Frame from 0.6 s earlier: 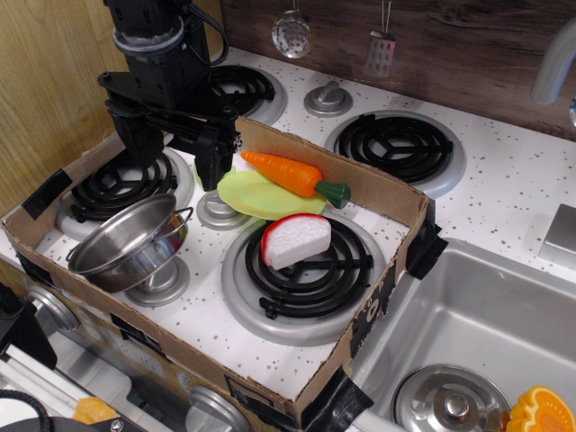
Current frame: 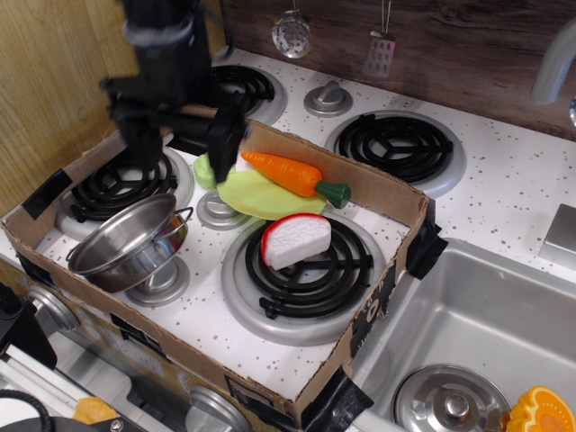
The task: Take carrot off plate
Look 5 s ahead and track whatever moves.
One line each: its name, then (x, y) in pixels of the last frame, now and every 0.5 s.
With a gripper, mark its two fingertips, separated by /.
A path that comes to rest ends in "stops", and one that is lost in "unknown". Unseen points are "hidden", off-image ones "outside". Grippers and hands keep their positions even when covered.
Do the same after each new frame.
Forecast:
orange toy carrot with green top: (296, 177) (296, 177) (296, 177) (296, 177) (296, 177) (296, 177) (297, 177) (299, 179) (296, 186) (291, 182) (280, 154)
black robot gripper: (147, 170)/(221, 180) (198, 157)/(264, 148) (249, 144)/(307, 115) (264, 162)/(308, 127) (270, 181)/(305, 143) (272, 194)/(304, 156) (278, 203)/(304, 163) (292, 206)/(313, 165) (291, 210)/(314, 175) (277, 200)/(303, 172) (269, 172)/(294, 146)

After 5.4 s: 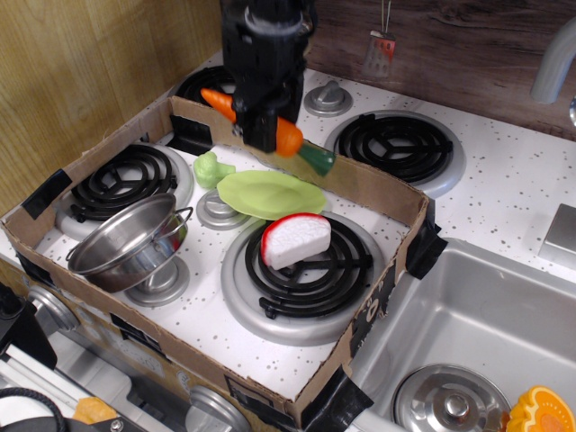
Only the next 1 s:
orange toy carrot with green top: (272, 131) (274, 168) (276, 204)
black robot gripper: (263, 150)/(286, 125) (264, 189)/(289, 160) (265, 227)/(292, 194)

